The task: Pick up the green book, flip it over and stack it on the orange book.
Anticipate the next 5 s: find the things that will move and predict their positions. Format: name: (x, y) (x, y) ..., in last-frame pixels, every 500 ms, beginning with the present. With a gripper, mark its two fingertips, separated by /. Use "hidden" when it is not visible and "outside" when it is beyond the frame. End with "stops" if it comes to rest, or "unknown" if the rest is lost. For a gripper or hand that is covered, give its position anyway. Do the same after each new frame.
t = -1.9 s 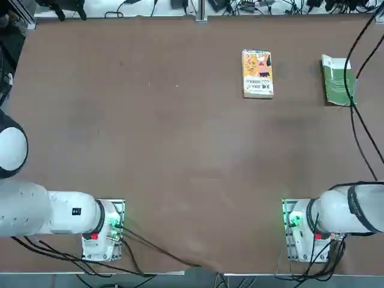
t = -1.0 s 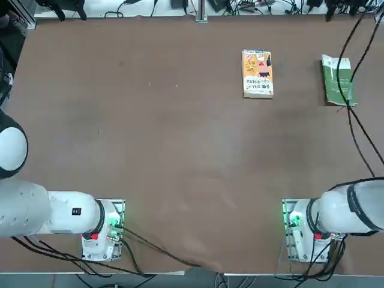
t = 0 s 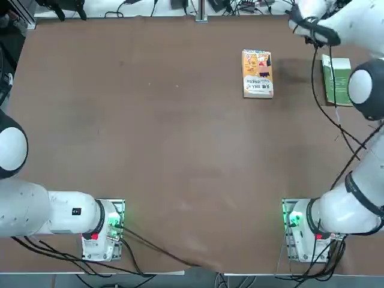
green book: (338, 81) (338, 81) (338, 81) (338, 81) (338, 81) (338, 81) (338, 81) hidden hidden (351, 48) (317, 38)
right gripper: (316, 47)/(334, 35) (320, 57)/(333, 45) (325, 63)/(334, 51) (330, 66)/(335, 56) (333, 68)/(336, 58) (334, 66)/(336, 61) (335, 65)/(336, 63) (339, 61)/(339, 59) (348, 47)/(349, 44) (346, 30)/(347, 27) (316, 14)/(315, 12)

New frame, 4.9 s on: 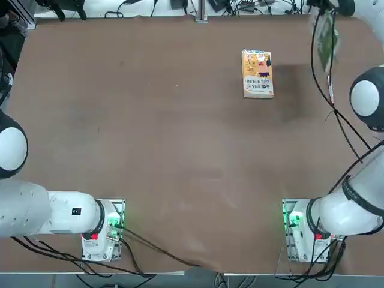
green book: (327, 40) (287, 32) (259, 31) (248, 39) (246, 49) (248, 58) (251, 65) (254, 67) (259, 68) (258, 71) (258, 73)
right gripper: (325, 16)/(324, 14) (289, 7)/(288, 5) (264, 8)/(263, 6) (255, 19)/(254, 17) (253, 32)/(252, 30) (255, 43)/(254, 41) (258, 52)/(257, 49) (263, 57)/(263, 55) (270, 61)/(269, 59) (269, 64)/(268, 62) (269, 66)/(268, 64)

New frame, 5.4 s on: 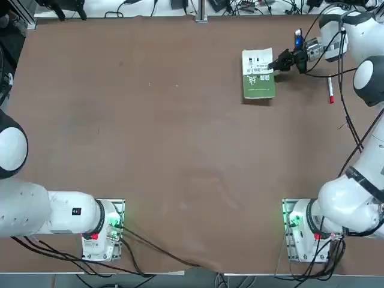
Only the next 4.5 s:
right gripper: (269, 68)/(268, 65) (272, 70)/(269, 64) (276, 71)/(271, 61) (276, 68)/(271, 60) (281, 63)/(274, 57) (297, 45)/(285, 44) (318, 14)/(301, 16) (336, 6)/(316, 9) (348, 11)/(326, 13) (354, 16)/(330, 17)

